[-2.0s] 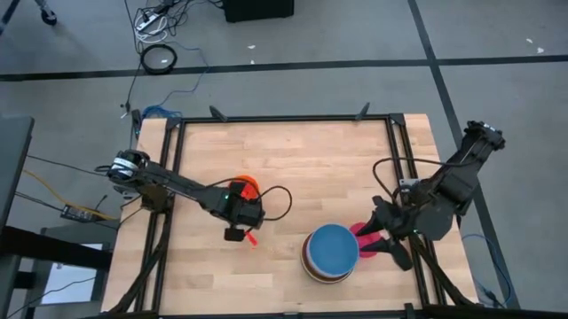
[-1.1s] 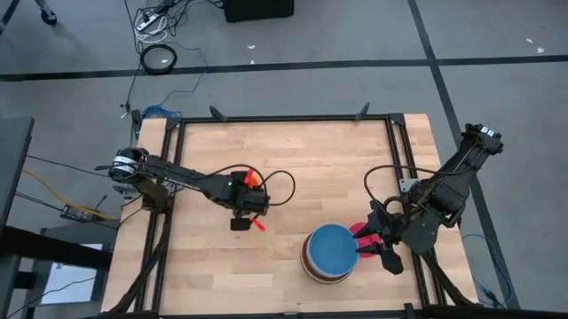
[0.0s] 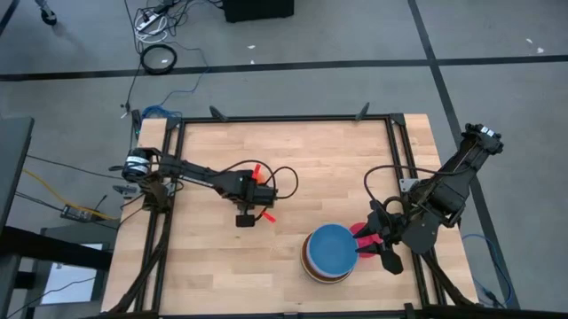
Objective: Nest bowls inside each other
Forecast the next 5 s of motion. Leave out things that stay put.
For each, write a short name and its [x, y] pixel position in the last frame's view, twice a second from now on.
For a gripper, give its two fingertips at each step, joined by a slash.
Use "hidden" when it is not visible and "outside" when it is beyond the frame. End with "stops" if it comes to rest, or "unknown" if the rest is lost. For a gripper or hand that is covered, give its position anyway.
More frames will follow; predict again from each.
orange bowl: [250, 184] [272, 181] [304, 216] [330, 245] [333, 249] stops
pink bowl: [364, 240] [364, 240] [364, 240] [364, 240] [364, 240] [364, 240] [365, 238] [366, 236] [362, 236] [342, 247] [334, 250]
robot's left gripper: [250, 199]/[250, 201] [272, 199]/[272, 199] [312, 258]/[312, 258] [321, 259]/[321, 259] [320, 255]/[318, 262] [287, 226]/[287, 233] [287, 223]/[287, 230] [287, 223]/[288, 230] [285, 214]/[285, 220] stops
robot's right gripper: [357, 251]/[355, 239] [357, 231]/[358, 219] [363, 208]/[368, 198] [364, 209]/[368, 199] [369, 217]/[373, 208] [378, 231]/[383, 222] [371, 234]/[375, 227] [378, 221]/[378, 221] [359, 225]/[359, 225] [342, 234]/[342, 233] [340, 240]/[341, 228]

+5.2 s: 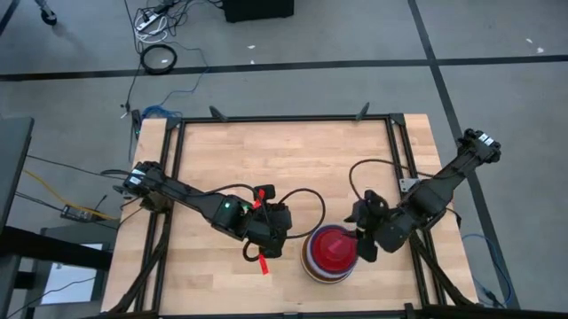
robot's left gripper: [284, 213]/[284, 220] [284, 213]/[284, 220] [281, 226]/[281, 233] [330, 209]/[327, 217] [292, 158]/[290, 166] [249, 184]/[247, 192] [216, 175]/[214, 182] [193, 168]/[191, 176] [180, 170]/[178, 177] [200, 166]/[200, 173] [210, 163]/[212, 169]
robot's right gripper: [343, 234]/[345, 222] [342, 236]/[344, 227] [360, 232]/[358, 221] [351, 214]/[345, 200] [372, 172]/[366, 160] [368, 193]/[363, 183] [385, 182]/[380, 171] [401, 174]/[397, 163] [397, 170]/[394, 160] [374, 172]/[373, 162] [361, 172]/[361, 163]

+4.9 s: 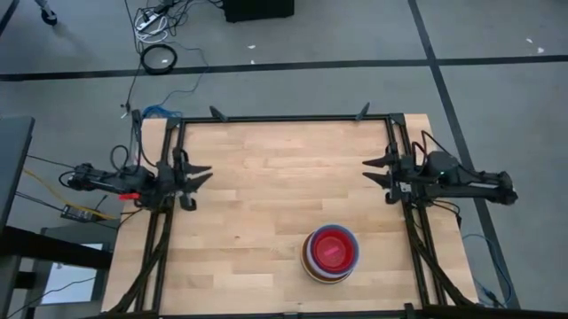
robot's left gripper: [211, 168]/[212, 174] [210, 161]/[212, 167] [213, 172]/[214, 178] [209, 169]/[209, 175] [173, 157]/[171, 164] [194, 169]/[192, 176] [210, 177]/[209, 183] [218, 185]/[218, 191] [224, 189]/[224, 195] [223, 176]/[224, 182] [224, 174]/[225, 180]
robot's right gripper: [363, 172]/[363, 163] [359, 171]/[360, 162] [359, 166]/[360, 157] [360, 173]/[359, 165] [391, 166]/[388, 157] [373, 181]/[368, 172] [361, 194]/[357, 186] [354, 193]/[351, 185] [351, 189]/[350, 181] [350, 182]/[351, 174] [350, 179]/[351, 171]

